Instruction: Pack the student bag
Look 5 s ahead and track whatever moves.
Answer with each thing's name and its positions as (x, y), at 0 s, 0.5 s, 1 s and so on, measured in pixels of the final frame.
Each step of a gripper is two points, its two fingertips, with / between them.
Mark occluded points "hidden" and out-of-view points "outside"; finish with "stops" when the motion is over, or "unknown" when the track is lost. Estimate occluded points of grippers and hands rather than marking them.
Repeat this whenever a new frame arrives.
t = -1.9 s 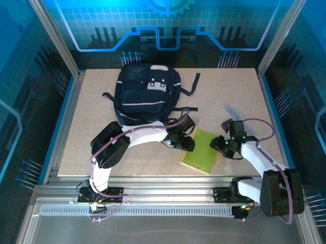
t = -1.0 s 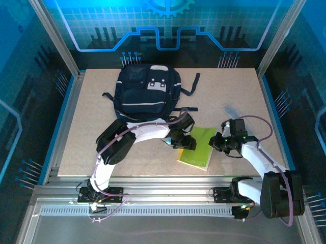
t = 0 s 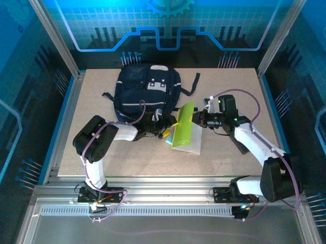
green notebook: (187, 131) (186, 138) (186, 137) (178, 115) (174, 101) (174, 100) (174, 100) (188, 99) (202, 103) (204, 110) (204, 110)
robot's left gripper: (170, 131)/(177, 123) (172, 130)/(178, 123) (177, 128)/(177, 128) (176, 110)/(176, 110) (163, 93)/(163, 93) (159, 98)/(159, 98) (158, 102)/(159, 101) (150, 100)/(160, 94) (146, 105)/(159, 108) (152, 107)/(163, 113) (156, 106)/(156, 106)
robot's right gripper: (190, 119)/(190, 119) (198, 136)/(198, 136) (196, 134)/(196, 135) (195, 115)/(208, 122) (174, 111)/(183, 122) (173, 104)/(177, 115) (177, 108)/(177, 108) (193, 104)/(193, 105) (209, 110)/(209, 110) (209, 116)/(210, 117) (211, 117)/(211, 117)

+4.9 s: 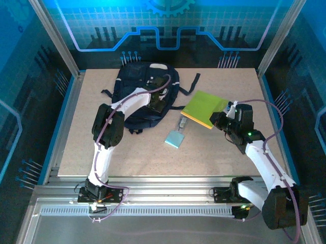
green notebook: (205, 109) (201, 113) (189, 114) hidden (166, 98) (166, 99) hidden hidden hidden hidden hidden
navy backpack: (145, 95) (155, 100) (160, 102) (160, 102) (158, 99) (158, 98) (159, 100) (160, 100) (158, 98) (155, 99) (154, 100)
light blue sticky note pad: (175, 139) (179, 141) (183, 143) stops
small eraser in clear packaging: (182, 123) hidden hidden hidden hidden (188, 124) (188, 124) (188, 124) (188, 124) (195, 121) (199, 119)
robot's left gripper: (155, 107)/(155, 107) (165, 94)/(165, 94) (173, 90)/(173, 90) (173, 90)/(173, 90) (168, 88)/(168, 88) (169, 86)/(169, 86) (154, 87)/(165, 80) (124, 91)/(134, 84) (130, 102)/(135, 98) (133, 122)/(140, 115) (131, 126)/(139, 117)
robot's right gripper: (210, 116)/(211, 117) (210, 119)/(210, 120) (195, 122)/(196, 122) (173, 110)/(174, 110) (160, 102)/(163, 106) (173, 109)/(179, 115) (192, 109)/(203, 115) (183, 103)/(194, 107) (178, 97)/(186, 99) (168, 81)/(178, 83) (173, 89)/(186, 89)

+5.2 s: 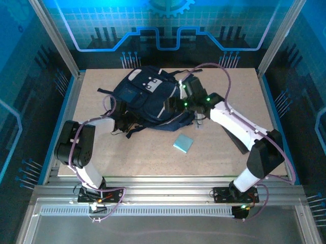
navy backpack: (154, 100) (154, 98) (157, 98) (158, 98) (158, 98) (156, 94) (155, 91) (149, 95) (148, 96) stops
small eraser in clear packaging: (199, 119) (199, 119) (204, 119) stops
robot's left gripper: (131, 125)/(136, 119) (136, 117)/(136, 117) (142, 114)/(142, 114) (145, 115)/(145, 115) (144, 114)/(144, 114) (139, 112)/(139, 112) (136, 105)/(138, 102) (132, 121)/(137, 109) (140, 117)/(140, 117) (138, 120)/(138, 120) (132, 115)/(132, 115)
robot's right gripper: (167, 106)/(180, 105) (148, 128)/(158, 128) (146, 127)/(154, 128) (148, 123)/(157, 124) (150, 122)/(150, 122) (160, 126)/(160, 126) (167, 124)/(167, 124) (145, 123)/(146, 123) (148, 127)/(148, 127) (175, 123)/(175, 123) (188, 121)/(188, 121)

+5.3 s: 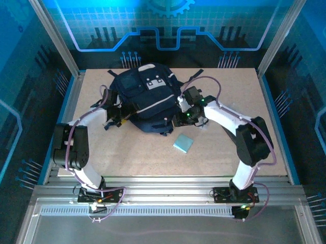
robot's left gripper: (126, 120)/(137, 111) (140, 133)/(148, 119) (144, 130)/(150, 118) (144, 123)/(144, 123) (131, 125)/(131, 125) (117, 121)/(120, 117) (111, 123)/(119, 109) (131, 126)/(136, 115) (136, 120)/(136, 120) (136, 120)/(136, 120) (133, 124)/(136, 118)
robot's right gripper: (175, 125)/(181, 124) (164, 125)/(171, 124) (164, 122)/(166, 122) (169, 121)/(169, 121) (178, 118)/(179, 118) (169, 121)/(169, 121) (149, 128)/(149, 128) (148, 131)/(148, 131) (161, 125)/(161, 125) (177, 110)/(177, 110) (177, 112)/(182, 109)

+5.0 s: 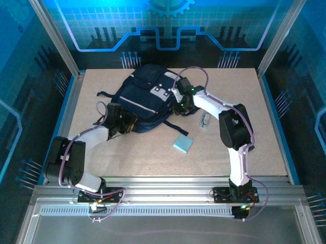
robot's left gripper: (133, 124)/(136, 119) (128, 120)/(138, 111) (130, 117)/(139, 109) (131, 118)/(140, 110) (129, 114)/(138, 106) (127, 112)/(136, 106) (143, 108)/(154, 105) (158, 110)/(167, 108) (158, 113)/(163, 113) (155, 116)/(159, 117) (153, 117)/(159, 117)
robot's right gripper: (177, 111)/(182, 109) (179, 101)/(188, 99) (166, 98)/(175, 98) (162, 102)/(171, 102) (154, 108)/(161, 108) (157, 110)/(165, 109) (184, 92)/(194, 96) (183, 100)/(183, 101) (181, 105)/(181, 105) stops

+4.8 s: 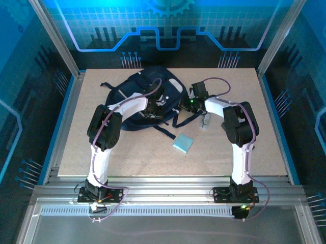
navy backpack: (146, 99) (146, 99) (147, 100) (148, 101) (149, 102) (152, 103) (153, 104) (151, 104) (150, 105) stops
robot's left gripper: (154, 117)/(159, 117) (155, 117)/(155, 117) (152, 118)/(152, 118) (144, 123)/(144, 123) (154, 120)/(154, 120) (162, 118)/(162, 118) (161, 119)/(161, 119) (156, 121)/(156, 121) (147, 124)/(147, 124) (159, 124)/(159, 124) (156, 126)/(156, 126)
robot's right gripper: (180, 106)/(181, 106) (180, 106)/(180, 106) (181, 106)/(181, 106) (183, 103)/(184, 103) (190, 89)/(197, 95) (175, 102)/(181, 108) (169, 108)/(172, 111) (170, 109)/(170, 109) (176, 101)/(179, 104) (165, 111)/(168, 114) (166, 112)/(166, 112)

